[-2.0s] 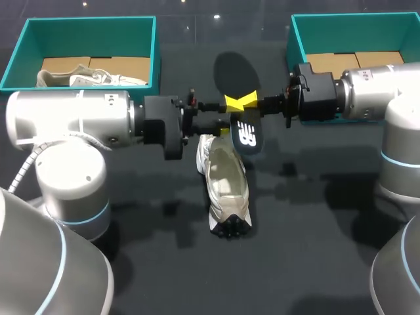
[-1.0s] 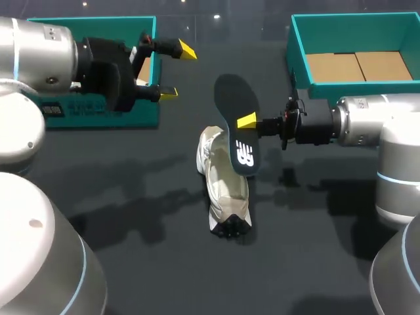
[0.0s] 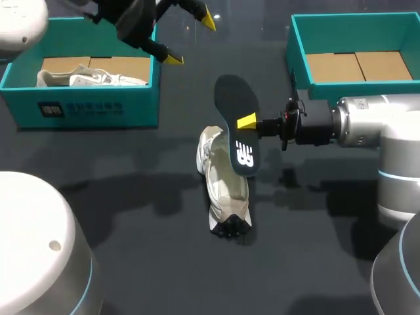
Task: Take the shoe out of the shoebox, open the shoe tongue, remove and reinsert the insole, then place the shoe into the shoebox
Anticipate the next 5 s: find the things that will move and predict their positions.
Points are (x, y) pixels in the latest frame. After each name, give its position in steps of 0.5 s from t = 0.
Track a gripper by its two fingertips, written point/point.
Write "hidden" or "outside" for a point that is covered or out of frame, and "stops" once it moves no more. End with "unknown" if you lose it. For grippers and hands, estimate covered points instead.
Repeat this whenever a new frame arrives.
robot's left gripper: (212, 30)/(184, 60) (235, 23)/(199, 47) (241, 34)/(197, 45) (247, 45)/(203, 49) (248, 39)/(205, 49) (221, 41)/(181, 63) (208, 42)/(178, 75) (197, 63)/(174, 95) (193, 75)/(180, 106) (189, 86)/(184, 117) (214, 95)/(208, 124)

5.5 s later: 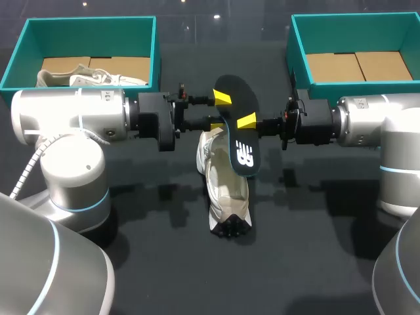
black insole with white logo: (238, 125) (238, 125) (238, 125) (237, 125) (228, 128) (207, 136) (192, 146) (213, 169) (207, 176) (206, 169) (208, 171)
robot's left gripper: (230, 102)/(226, 120) (239, 105)/(236, 117) (243, 109)/(241, 116) (243, 114)/(243, 115) (236, 110)/(235, 112) (212, 125)/(212, 127) (198, 133)/(197, 135) (218, 157)/(217, 159) (215, 174)/(215, 176) (212, 173)/(211, 176) (217, 178)/(217, 181)
robot's right gripper: (237, 125)/(237, 127) (237, 125)/(237, 127) (236, 126)/(236, 128) (236, 127)/(236, 128) (245, 119)/(245, 133) (262, 117)/(263, 137) (270, 124)/(274, 136) (284, 157)/(287, 155) (279, 182)/(279, 166) (276, 196)/(271, 167) (274, 213)/(264, 179)

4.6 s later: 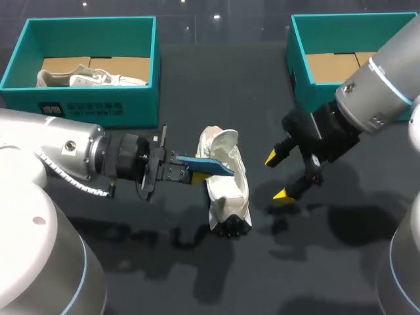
black insole with white logo: (205, 167) (209, 173) (213, 178) (217, 184) (220, 184) (224, 185) stops
robot's left gripper: (214, 172)/(214, 175) (217, 179)/(217, 182) (220, 186)/(220, 189) (226, 187)/(226, 189) (232, 185)/(232, 188) (233, 188)/(233, 191) (236, 187)/(236, 190) (237, 186)/(237, 188) (235, 186)/(235, 188) (233, 185)/(233, 188) (231, 184)/(231, 187)
robot's right gripper: (276, 201)/(269, 170) (274, 213)/(264, 179) (272, 205)/(266, 174) (266, 203)/(261, 172) (262, 202)/(257, 173) (259, 204)/(255, 176) stops

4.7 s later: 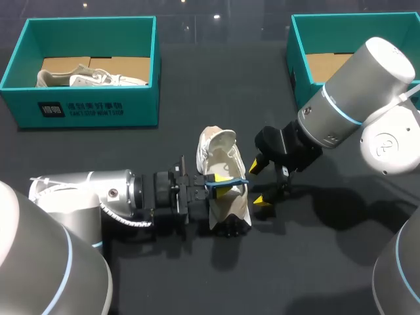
black insole with white logo: (226, 184) (225, 184) (224, 182) (223, 180) (224, 180) (225, 180) (226, 180) (225, 178) (224, 176) (224, 174) (222, 172)

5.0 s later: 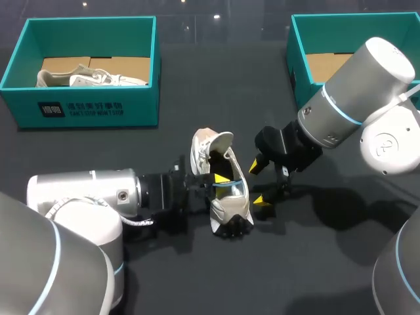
robot's left gripper: (228, 183)/(228, 185) (234, 178)/(234, 190) (235, 185)/(235, 187) (230, 185)/(230, 187) (236, 178)/(236, 185) (231, 187)/(231, 189) (234, 181)/(235, 188) (229, 175)/(228, 190) (222, 180)/(220, 196) (196, 182)/(191, 197) (173, 173)/(166, 188)
robot's right gripper: (256, 205)/(252, 177) (256, 205)/(252, 177) (256, 205)/(252, 177) (256, 205)/(252, 177) (256, 205)/(252, 177) (256, 205)/(252, 177) (256, 205)/(252, 177) (256, 205)/(252, 177) (256, 205)/(252, 177) (258, 204)/(254, 175) (291, 203)/(287, 175)

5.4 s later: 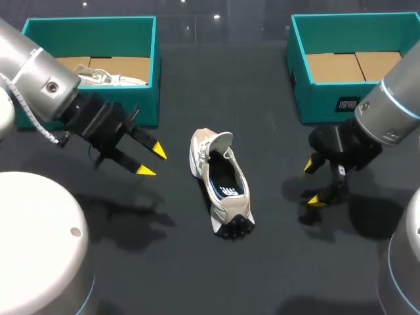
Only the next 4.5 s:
robot's left gripper: (163, 161)/(155, 174) (162, 150)/(162, 150) (175, 148)/(174, 148) (188, 154)/(188, 154) (210, 177)/(210, 177) (214, 187)/(214, 187) (220, 198)/(220, 198) (231, 194)/(231, 194) (232, 210)/(232, 210) (237, 201)/(237, 201)

